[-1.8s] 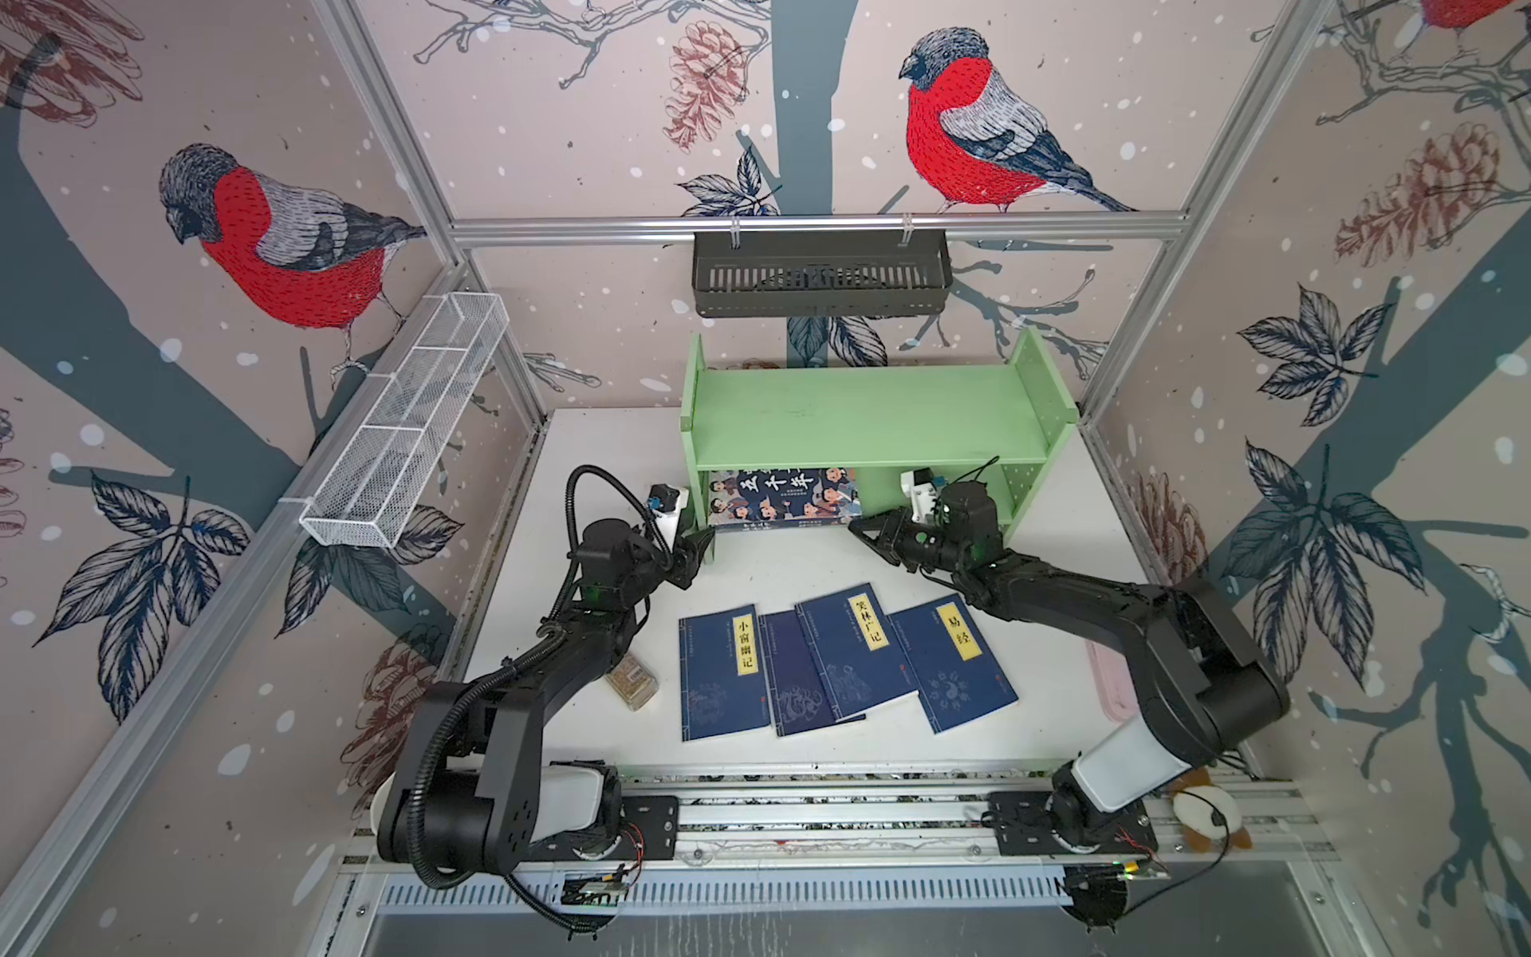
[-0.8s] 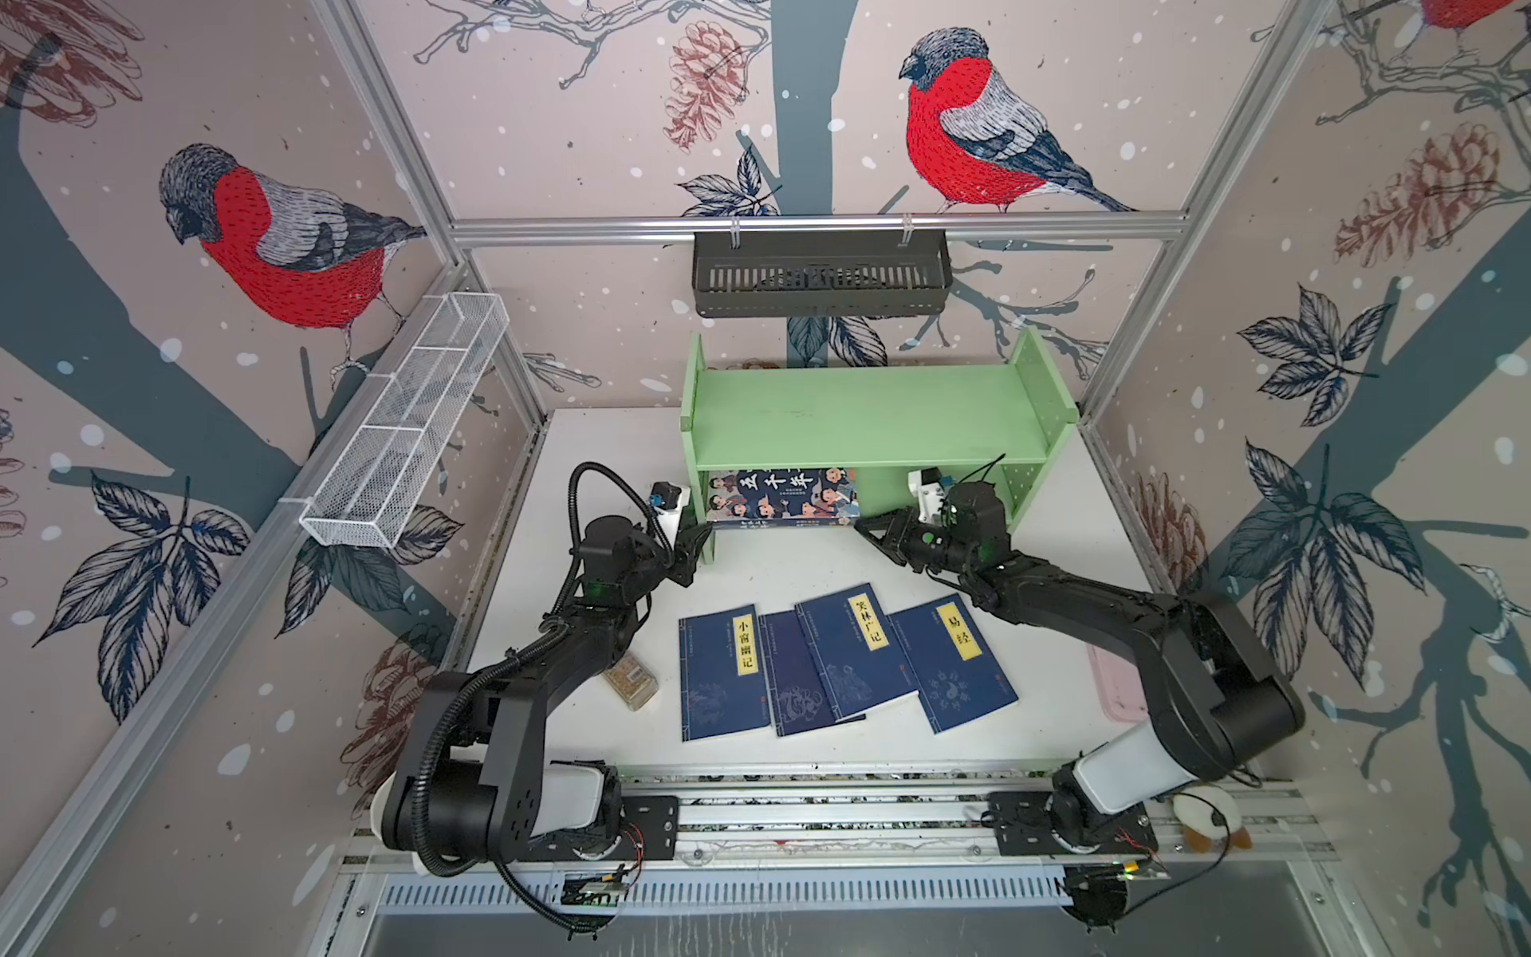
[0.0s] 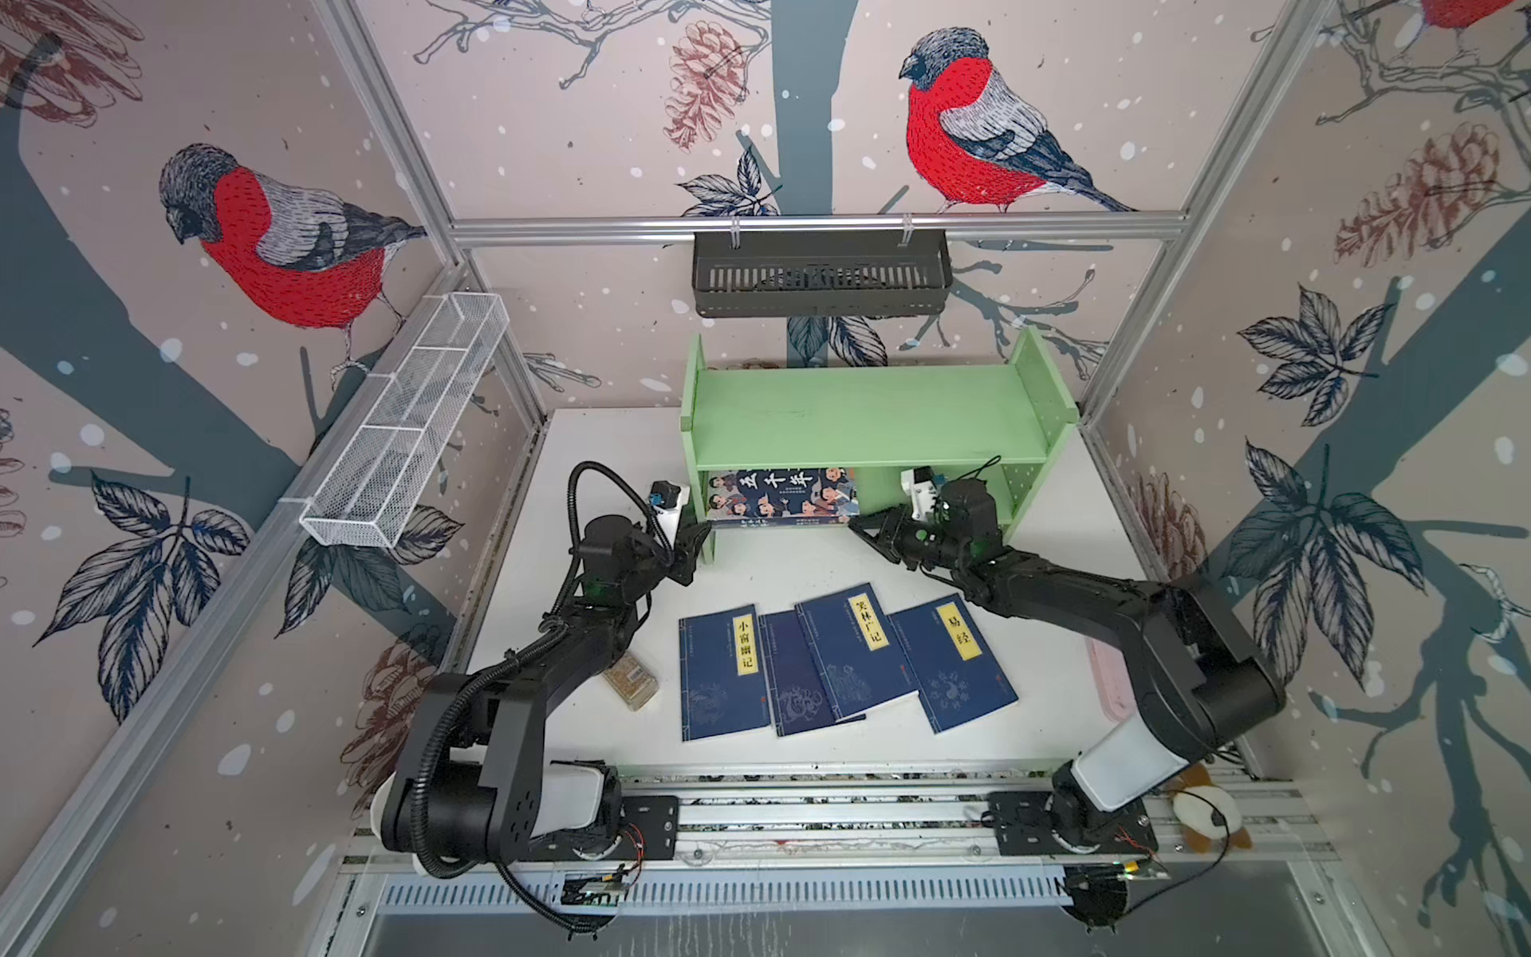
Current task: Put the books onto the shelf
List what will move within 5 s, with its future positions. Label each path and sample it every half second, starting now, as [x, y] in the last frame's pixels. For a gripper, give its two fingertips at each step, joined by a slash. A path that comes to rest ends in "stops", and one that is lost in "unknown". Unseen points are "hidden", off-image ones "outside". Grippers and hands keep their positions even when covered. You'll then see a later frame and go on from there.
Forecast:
robot's left gripper: [698, 519]/[710, 525] [693, 516]/[712, 525] [689, 527]/[712, 539] [705, 561]/[728, 572] [738, 601]/[753, 600] [774, 629]/[790, 629] [774, 647]/[793, 647] [777, 662]/[796, 664] [778, 661]/[797, 664] [785, 665]/[804, 666] [790, 664]/[809, 665]
robot's right gripper: [850, 523]/[854, 528] [851, 523]/[856, 529] [865, 556]/[876, 566] [888, 614]/[909, 625] [885, 647]/[907, 655] [859, 647]/[880, 651] [863, 644]/[887, 648] [858, 644]/[881, 648] [852, 648]/[875, 650] stops

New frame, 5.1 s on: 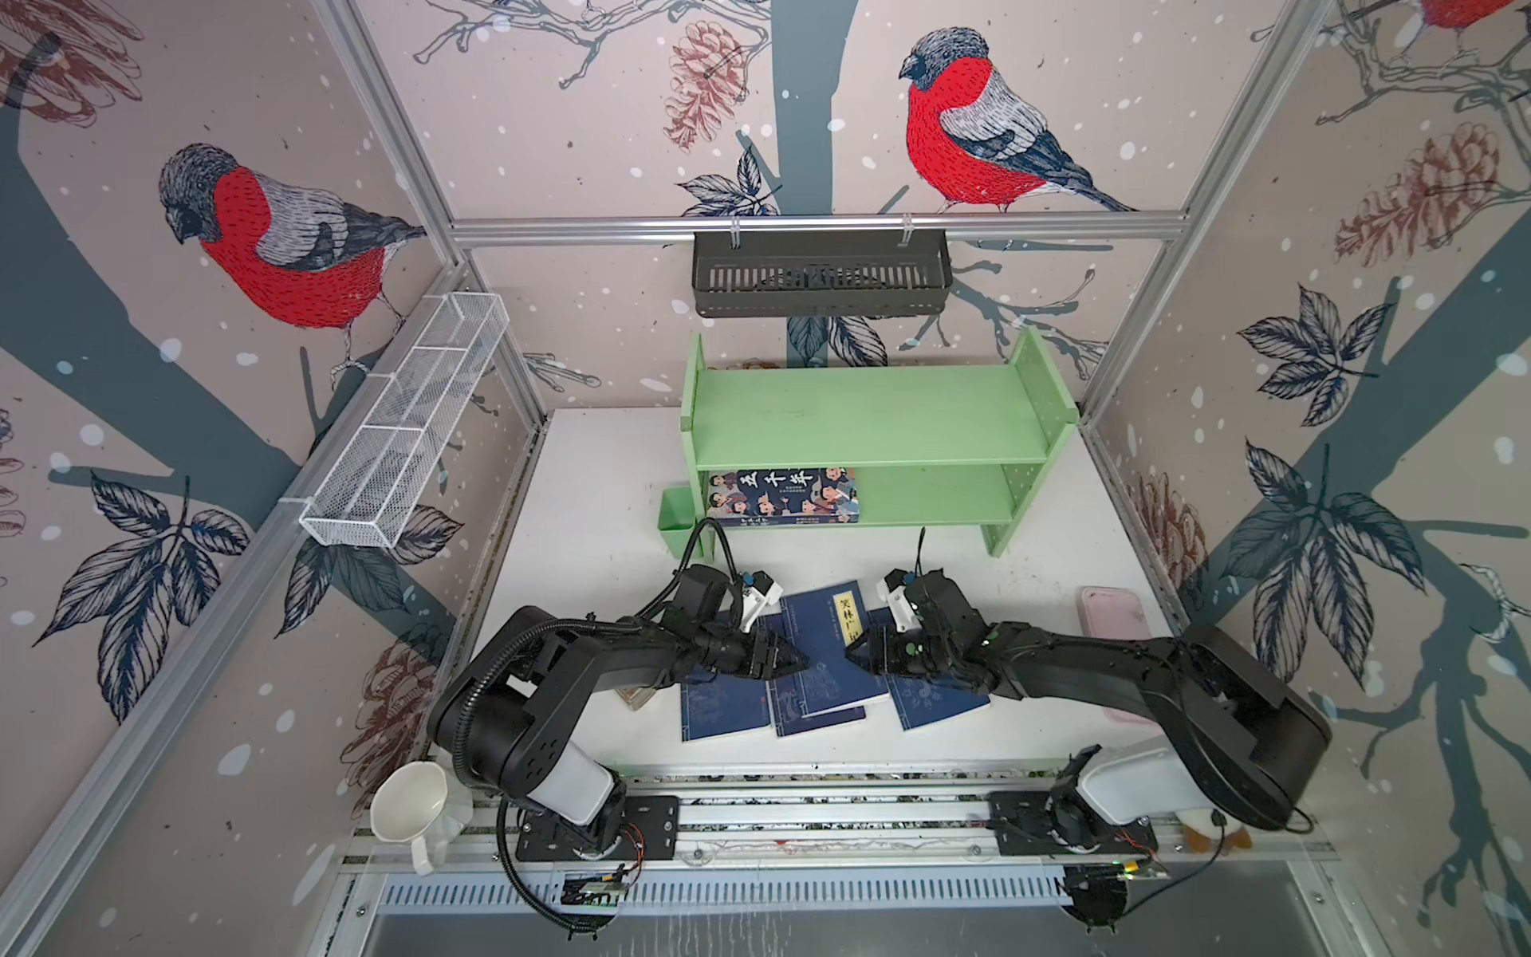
blue book with yellow four-character label: [832, 646] [832, 651] [829, 651] [832, 649] [835, 648] [835, 646] [841, 632] [834, 621] [815, 616] [798, 602] [793, 537]
robot's left gripper: [791, 663]/[809, 665] [788, 657]/[807, 660] [783, 659]/[804, 662] [784, 660]/[804, 663] [792, 658]/[811, 660] [790, 657]/[809, 660] [783, 636]/[804, 642] [767, 610]/[784, 619] [782, 617]/[786, 620] [781, 610]/[781, 611] [774, 560]/[775, 564]
robot's right gripper: [847, 655]/[870, 657] [854, 667]/[872, 671] [858, 662]/[870, 667] [859, 663]/[880, 672] [854, 665]/[873, 674] [864, 671]/[867, 672] [872, 652]/[875, 653] [872, 642]/[873, 642] [854, 645]/[855, 644] [837, 617]/[844, 608] [891, 537]/[904, 527]

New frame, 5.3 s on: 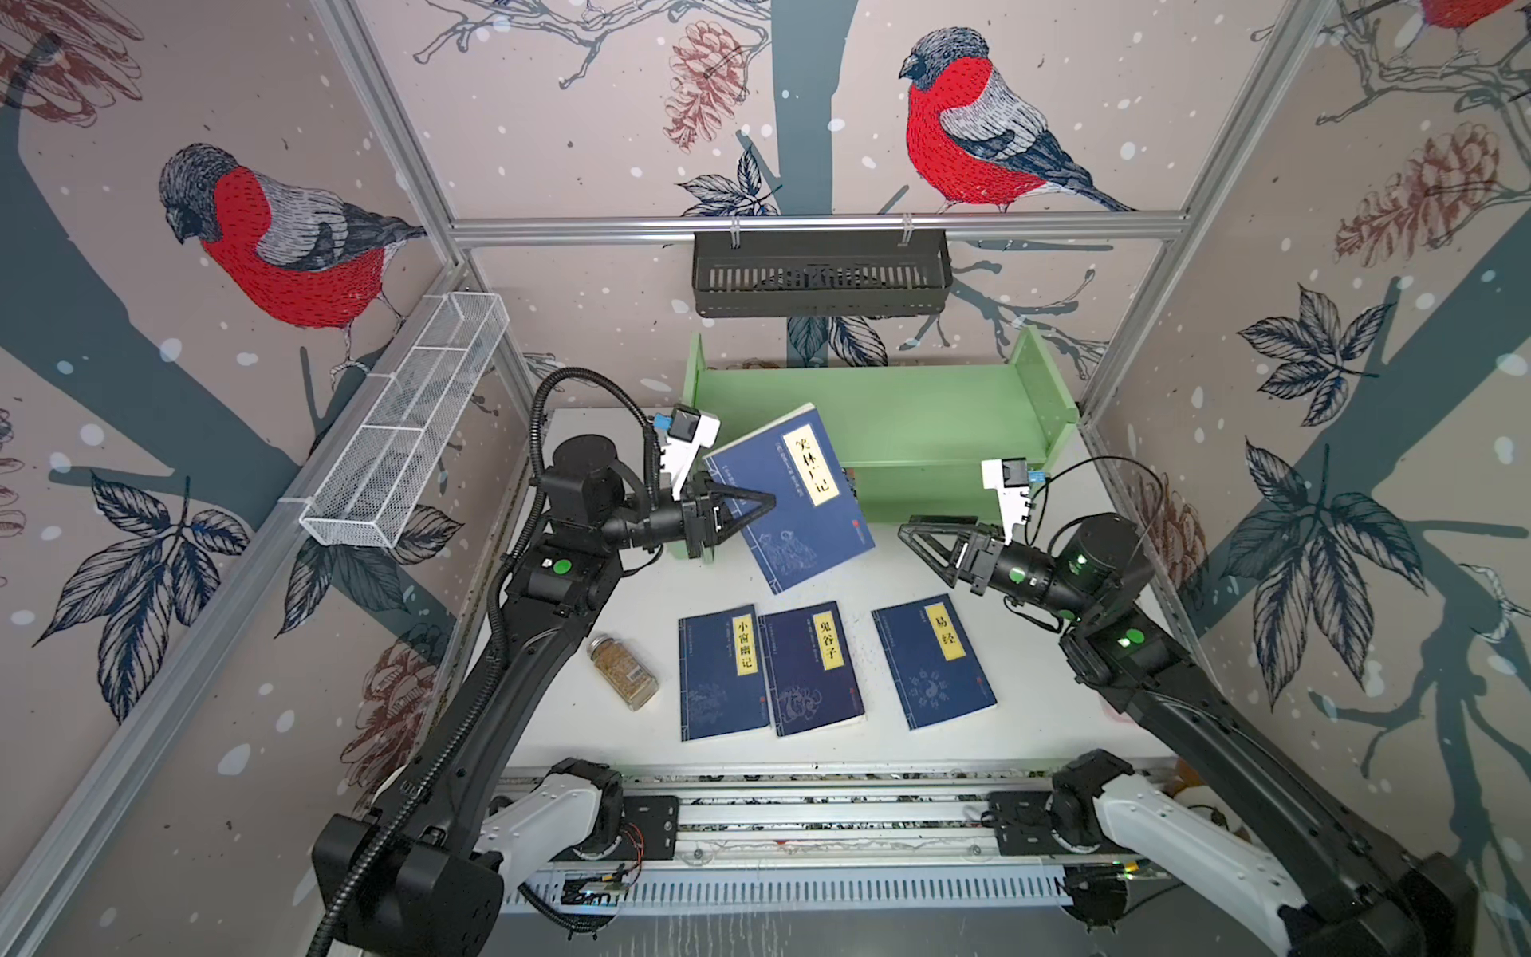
blue book with yellow four-character label: [789, 498] [755, 454] [738, 433] [734, 433] [747, 431] [779, 447] [793, 475] [778, 480] [774, 468] [782, 452] [804, 414]
robot's left gripper: [771, 498]/[773, 500] [725, 436]/[725, 435] [714, 436]/[714, 436] [713, 441]/[712, 440] [711, 448]/[710, 447] [706, 476]/[711, 479] [720, 484]/[721, 489] [720, 478]/[720, 478] [718, 470]/[718, 470] [715, 469]/[715, 469] [679, 433]/[697, 437]
robot's right gripper: [901, 530]/[909, 521] [846, 524]/[854, 514] [805, 498]/[814, 488] [781, 484]/[785, 476] [776, 470]/[776, 470] [855, 455]/[854, 453] [841, 499]/[841, 498] [835, 503]/[831, 496] [842, 503]/[840, 500] [836, 484]/[836, 484] [866, 429]/[866, 430]

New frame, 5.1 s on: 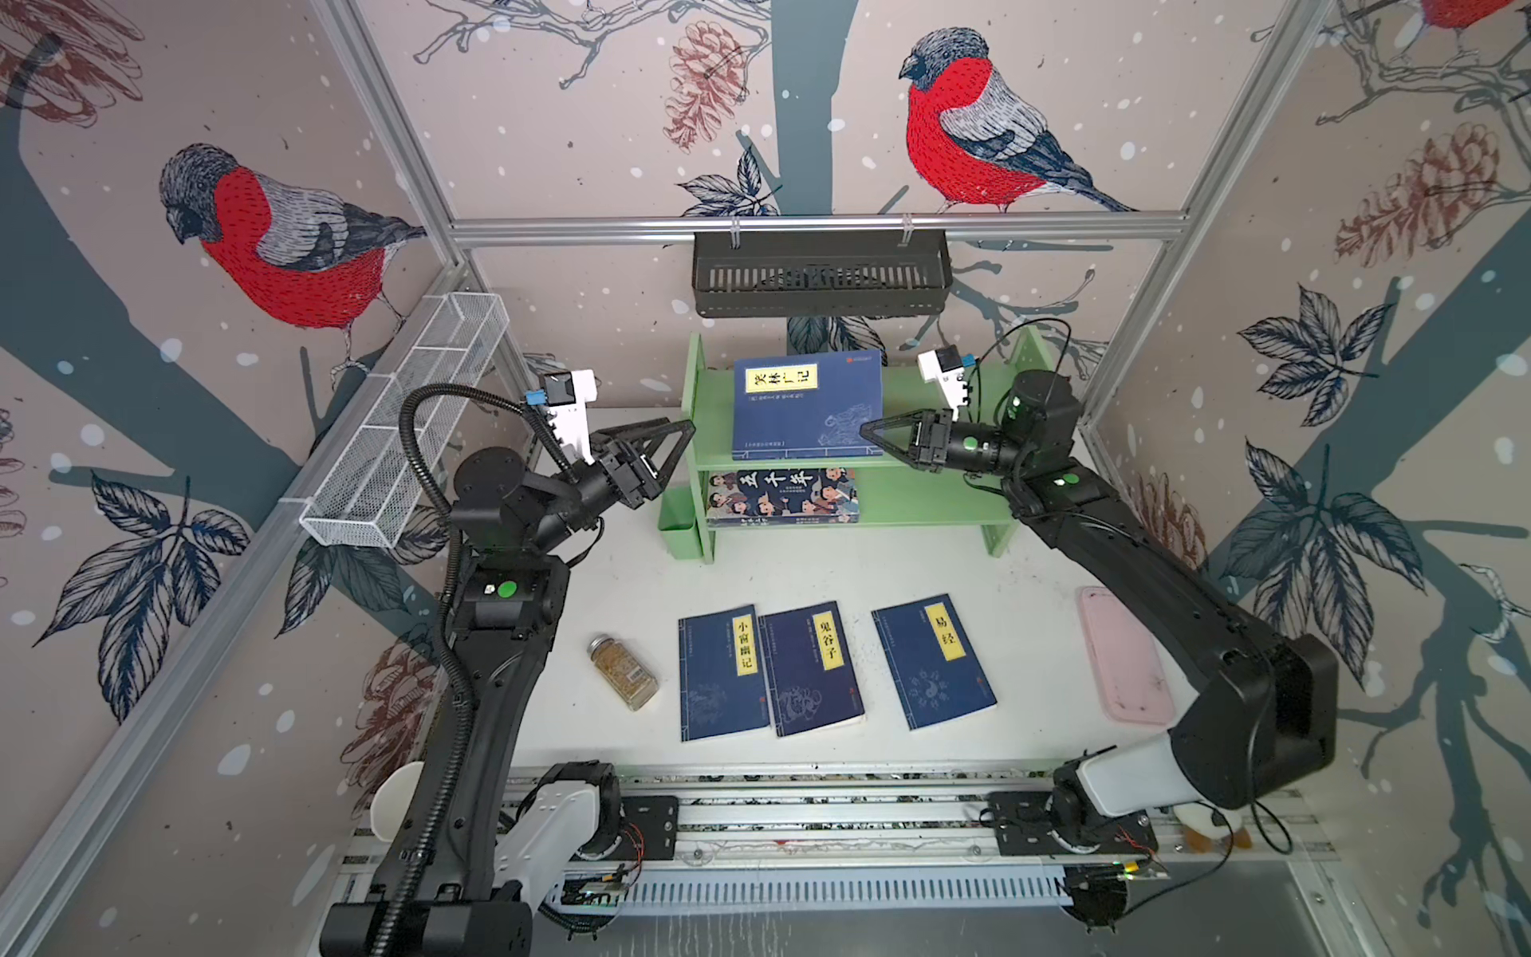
blue book with yellow four-character label: [809, 407] [803, 417] [798, 422] [799, 420] [804, 423] [804, 423] [795, 423] [780, 423] [771, 423] stops
robot's left gripper: [669, 421]/[690, 425] [659, 420]/[684, 419] [662, 421]/[685, 418] [666, 428]/[688, 425] [666, 432]/[689, 429] [665, 437]/[689, 435] [654, 450]/[685, 453] [647, 473]/[680, 478] stops
robot's right gripper: [861, 429]/[862, 431] [854, 441]/[855, 443] [848, 439]/[849, 442] [844, 426]/[849, 437] [845, 425]/[867, 440] [852, 422]/[887, 430] [823, 422]/[857, 429] [809, 422]/[844, 429] [799, 421]/[835, 428] stops

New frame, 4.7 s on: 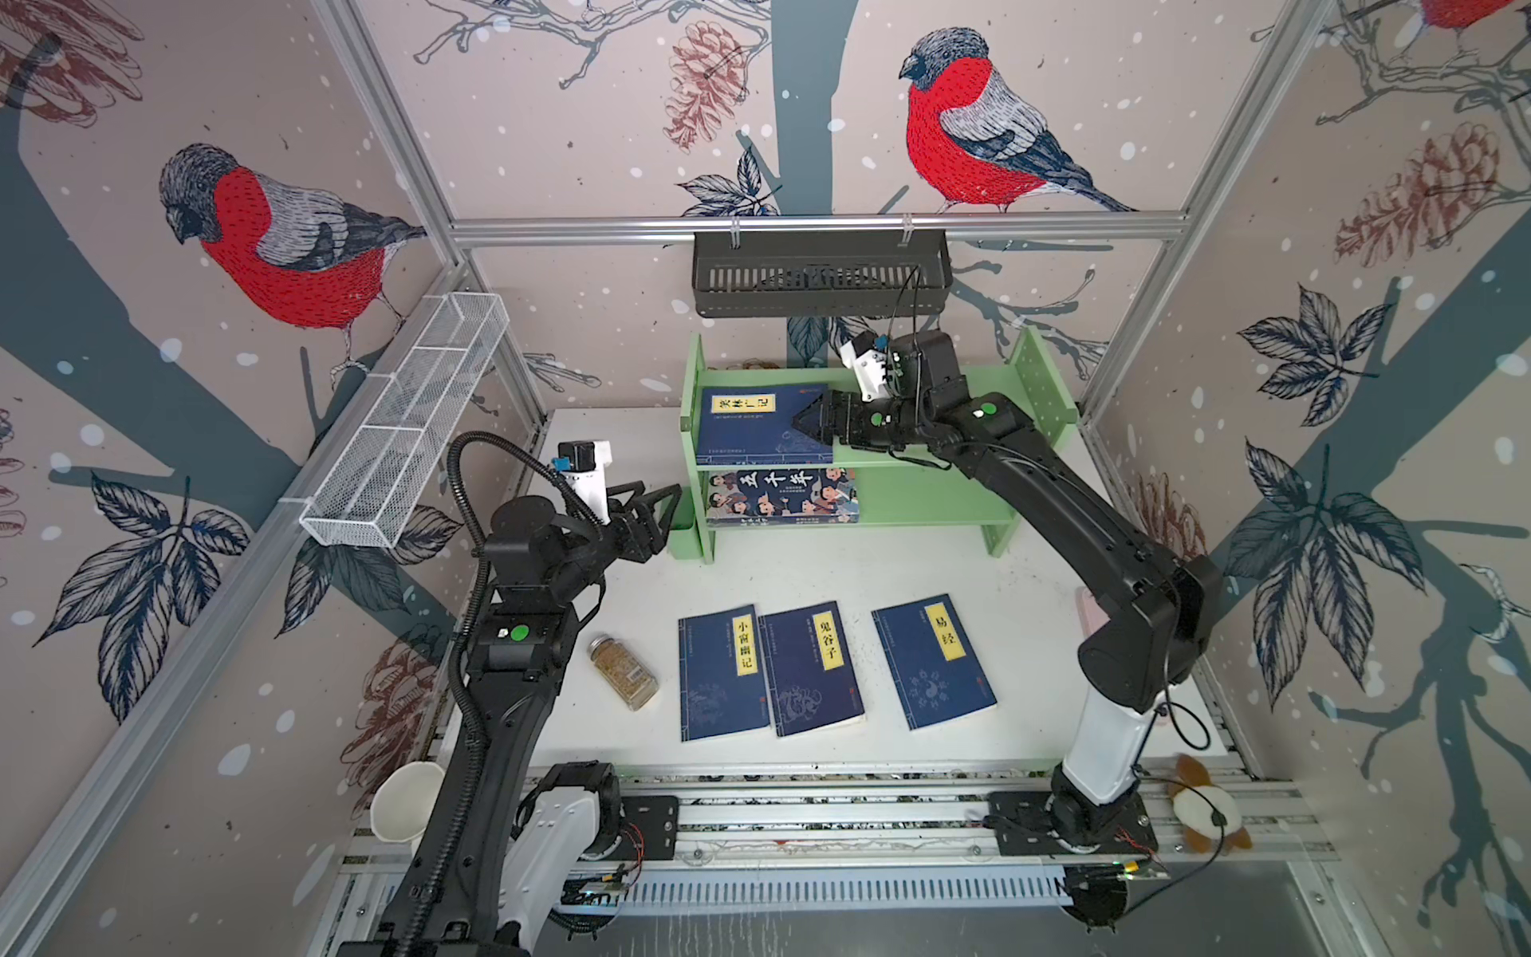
blue book with yellow two-character label: [933, 660] [933, 660] [933, 660] [933, 660] [933, 660] [922, 658] [906, 658] [898, 654] [901, 647] [902, 625] [895, 604]
robot's left gripper: [645, 484]/[678, 488] [644, 483]/[679, 488] [668, 524]/[695, 523] [695, 568]/[712, 557] [741, 578]/[759, 573] [805, 593]/[822, 593] [830, 617]/[845, 617] [825, 609]/[841, 613] [814, 607]/[831, 611] [803, 600]/[824, 604] [799, 617]/[823, 617]
robot's right gripper: [792, 423]/[829, 429] [815, 412]/[856, 421] [863, 514]/[901, 509] [904, 627]/[952, 639] [947, 637]/[996, 661] [933, 655]/[968, 672] [932, 673]/[948, 680] [936, 667]/[938, 668] [939, 656]/[940, 658] [938, 628]/[939, 629] [935, 607]/[935, 608]

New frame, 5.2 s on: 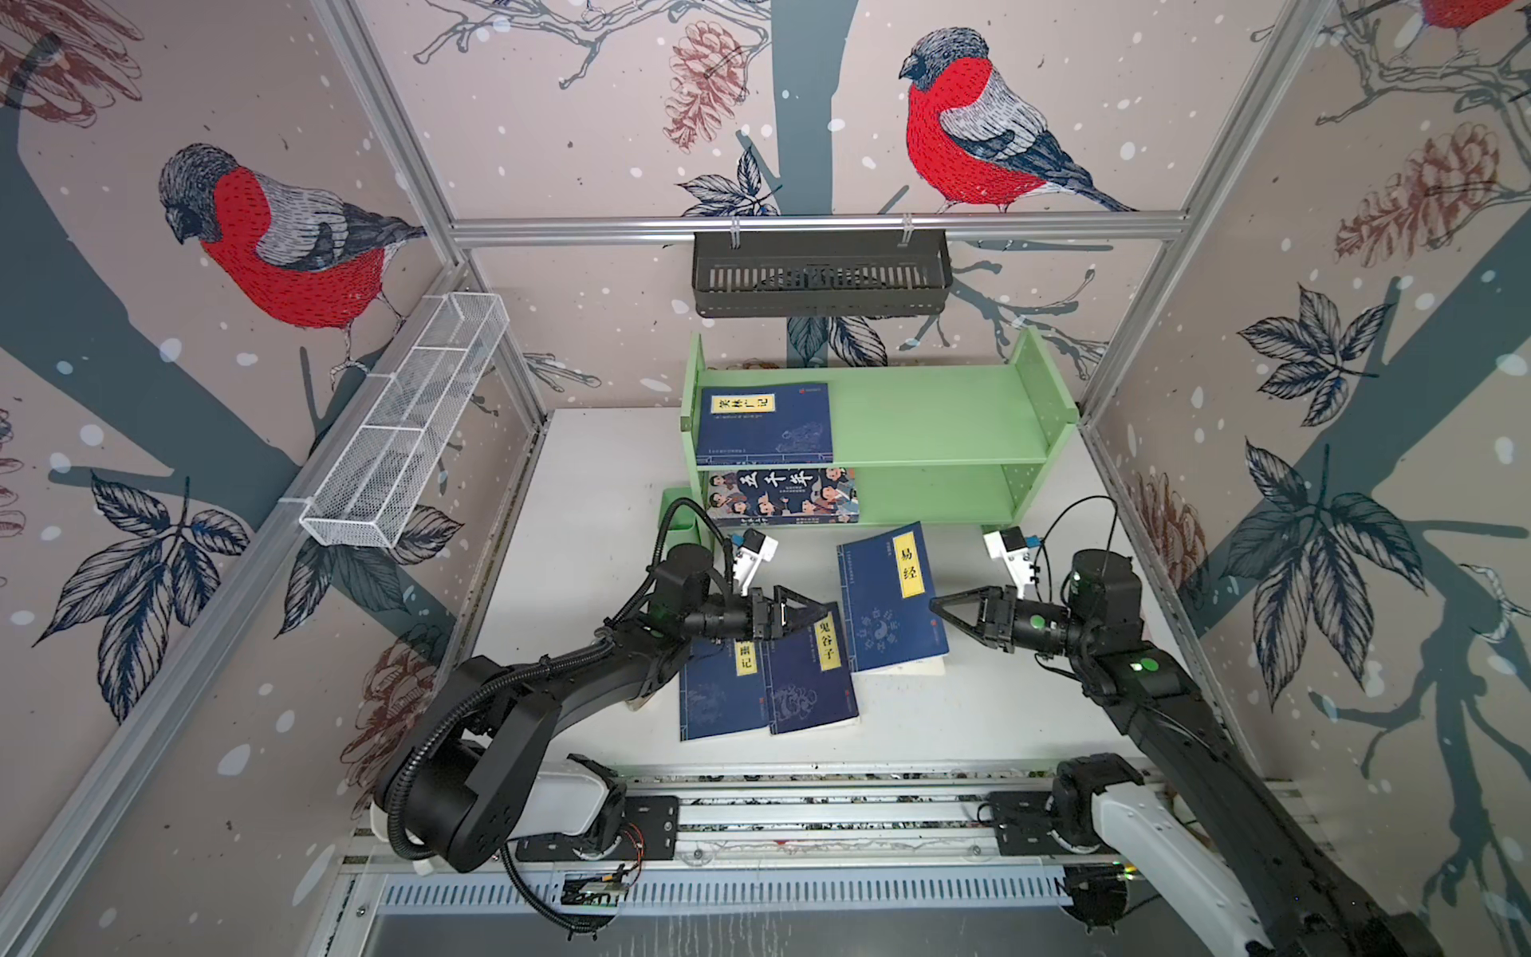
blue book with yellow two-character label: [892, 598] [865, 604] [847, 583] [836, 545] [825, 508] [800, 467] [793, 459] [799, 453] [839, 438] [839, 483] [813, 508]
robot's left gripper: [804, 616]/[825, 612] [817, 615]/[833, 610] [827, 605]/[829, 604] [823, 593]/[824, 593] [817, 521]/[817, 523] [785, 461]/[785, 460] [780, 462]/[780, 461] [774, 461]/[774, 461] [747, 478]/[750, 478] [751, 485]/[748, 497] [764, 498]/[761, 506]
robot's right gripper: [932, 604]/[932, 605] [905, 602]/[905, 603] [887, 611]/[888, 612] [927, 576]/[944, 586] [955, 547]/[961, 545] [875, 556]/[882, 546] [817, 519]/[831, 508] [813, 491]/[813, 491] [880, 469]/[880, 468] [880, 514]/[879, 512] [855, 528]/[854, 526]

